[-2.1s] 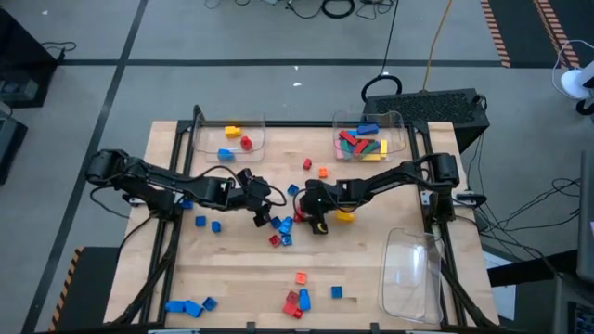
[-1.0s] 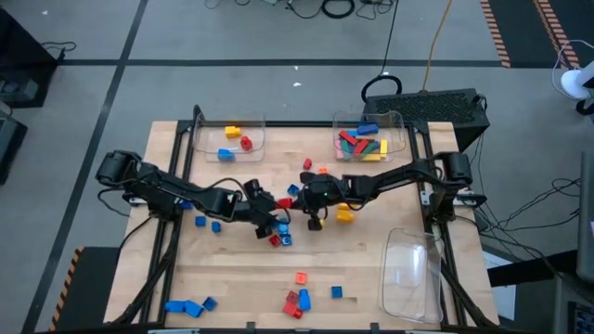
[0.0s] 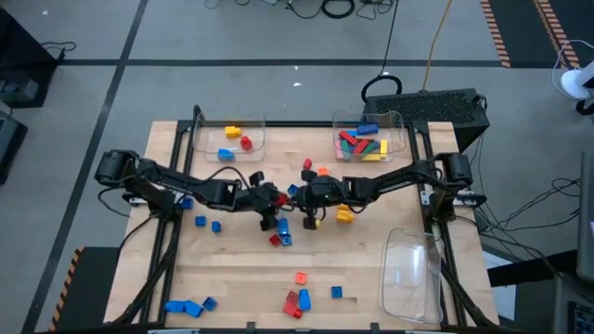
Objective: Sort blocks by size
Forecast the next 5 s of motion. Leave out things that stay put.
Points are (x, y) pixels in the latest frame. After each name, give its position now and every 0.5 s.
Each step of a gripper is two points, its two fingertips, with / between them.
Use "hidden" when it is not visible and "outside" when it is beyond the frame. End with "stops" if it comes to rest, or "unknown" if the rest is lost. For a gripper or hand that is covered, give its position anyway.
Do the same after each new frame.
large red block: (280, 199) (261, 165) (247, 141) (237, 139) (236, 141) hidden (233, 139) stops
small blue block: (287, 239) (287, 239) (287, 239) (287, 239) (287, 239) (288, 262) (289, 268) stops
robot's left gripper: (280, 195)/(282, 203) (261, 163)/(265, 170) (243, 139)/(248, 145) (228, 130)/(237, 136) (233, 135)/(242, 144) (245, 146)/(253, 155) (252, 163)/(259, 174) (247, 170)/(255, 182) stops
robot's right gripper: (286, 204)/(286, 203) (287, 205)/(288, 198) (286, 205)/(287, 199) (285, 214)/(286, 207) (288, 232)/(285, 217) (293, 243)/(287, 227) (294, 245)/(290, 228) (284, 245)/(283, 226) (292, 226)/(295, 208) (286, 228)/(293, 213) (278, 225)/(287, 212)

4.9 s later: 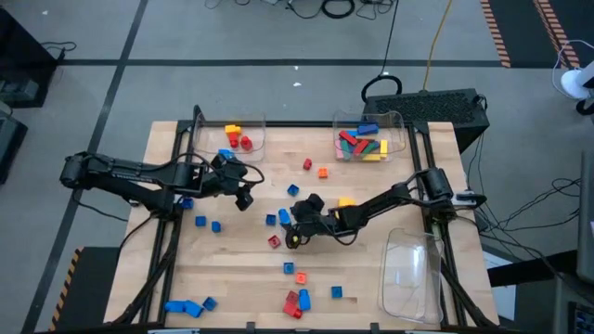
large blue block: (285, 218) (282, 219) (283, 215) (282, 215) (282, 212) (278, 213) (271, 216) (269, 217) (268, 208) (255, 172) (234, 142)
robot's left gripper: (247, 172)/(255, 184) (246, 172)/(254, 184) (246, 172)/(254, 184) (246, 173)/(255, 185) (248, 177)/(256, 189) (259, 196)/(262, 210) (268, 205)/(267, 224) (271, 207)/(269, 224) (270, 209)/(270, 218) (255, 168)/(259, 175) (227, 137)/(235, 141)
robot's right gripper: (280, 223)/(290, 209) (281, 226)/(289, 213) (284, 224)/(289, 215) (278, 223)/(287, 208) (283, 216)/(287, 209) (281, 217)/(283, 211) (273, 219)/(274, 213) (271, 220)/(272, 214) (271, 221)/(273, 211) (282, 223)/(287, 209) (279, 222)/(284, 209)

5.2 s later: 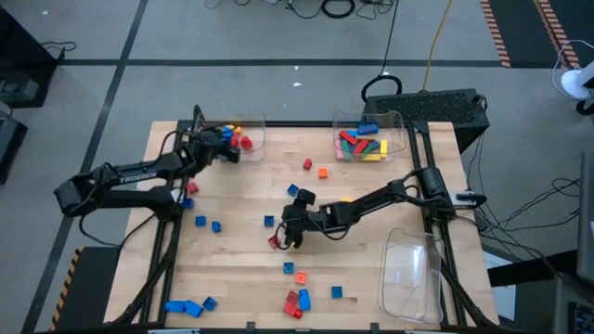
large yellow block: (347, 204) (347, 204) (347, 204) hidden hidden hidden hidden (312, 197) (298, 199) (293, 195) (291, 185)
robot's left gripper: (223, 136)/(231, 139) (226, 139)/(240, 147) (245, 151)/(254, 164) (258, 171)/(262, 188) (263, 179)/(265, 197) (276, 183)/(277, 201) (284, 189)/(284, 207) (290, 189)/(290, 207) (294, 187)/(295, 209) (295, 192)/(295, 207) (294, 188)/(295, 196)
robot's right gripper: (280, 222)/(284, 208) (280, 222)/(284, 208) (288, 225)/(289, 210) (338, 208)/(340, 194) (356, 210)/(357, 195) (349, 211)/(351, 199) (340, 206)/(340, 201) (313, 200)/(313, 195) (299, 202)/(300, 197) (297, 201)/(297, 196) (299, 200)/(302, 187)

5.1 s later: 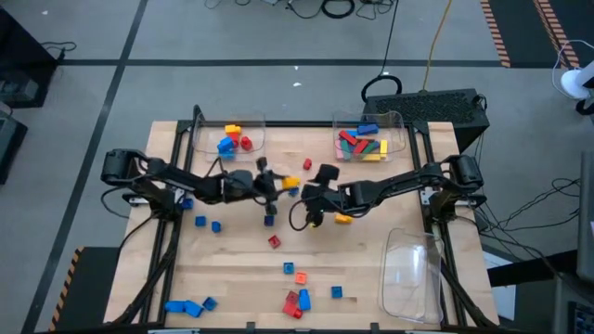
large yellow block: (291, 183) (267, 158) (244, 134) (242, 131) (246, 133) stops
large yellow block: (344, 218) hidden hidden hidden hidden (342, 218) (337, 217) (327, 209) (313, 195) (305, 192) (289, 171)
robot's left gripper: (291, 179)/(293, 188) (260, 133)/(265, 139) (241, 125)/(248, 129) (238, 124)/(249, 131) (258, 134)/(266, 144) (278, 152)/(281, 166) (286, 174)/(285, 189) (296, 189)/(293, 206) (302, 183)/(299, 206) (304, 183)/(302, 203) (305, 190)/(304, 201)
robot's right gripper: (304, 195)/(309, 181) (316, 200)/(322, 186) (319, 210)/(324, 196) (338, 222)/(340, 207) (341, 222)/(345, 206) (342, 223)/(345, 209) (342, 219)/(343, 213) (321, 211)/(322, 204) (312, 198)/(313, 191) (305, 196)/(306, 189) (304, 196)/(305, 189)

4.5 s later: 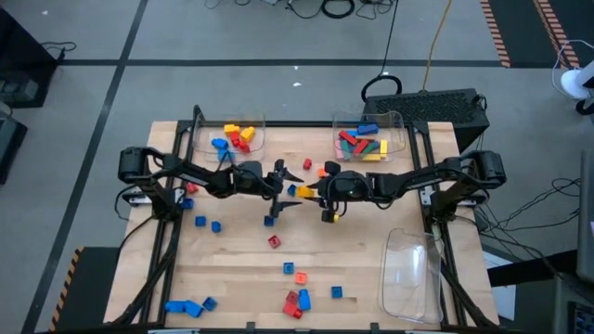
large yellow block: (305, 192) (289, 171) (272, 151) (255, 130) (240, 135) (240, 151) (242, 160) stops
robot's left gripper: (304, 183)/(302, 203) (305, 190)/(304, 201) (301, 178)/(301, 186) (256, 130)/(262, 136) (235, 136)/(242, 140) (234, 154)/(242, 164) (222, 188)/(227, 198) (198, 241)/(200, 252) (189, 276)/(189, 290) (175, 303)/(178, 319) (176, 297)/(177, 316)
robot's right gripper: (305, 196)/(306, 189) (304, 196)/(305, 189) (307, 183)/(312, 172) (312, 178)/(319, 169) (299, 183)/(305, 173) (289, 194)/(292, 183) (285, 211)/(285, 199) stops

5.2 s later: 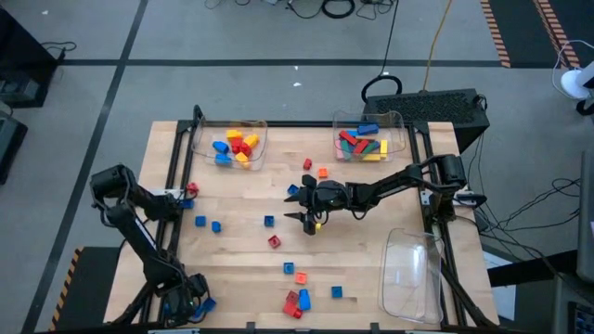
large blue block: (173, 306) hidden hidden hidden hidden hidden hidden (231, 153) stops
robot's left gripper: (175, 296)/(176, 314) (181, 285)/(182, 294) (198, 228)/(199, 236) (213, 176)/(216, 184) (224, 141)/(230, 147) (224, 130)/(233, 137) (224, 151)/(232, 160) (220, 203)/(225, 213) (198, 252)/(209, 258) (194, 299)/(213, 303) (183, 306)/(201, 316)

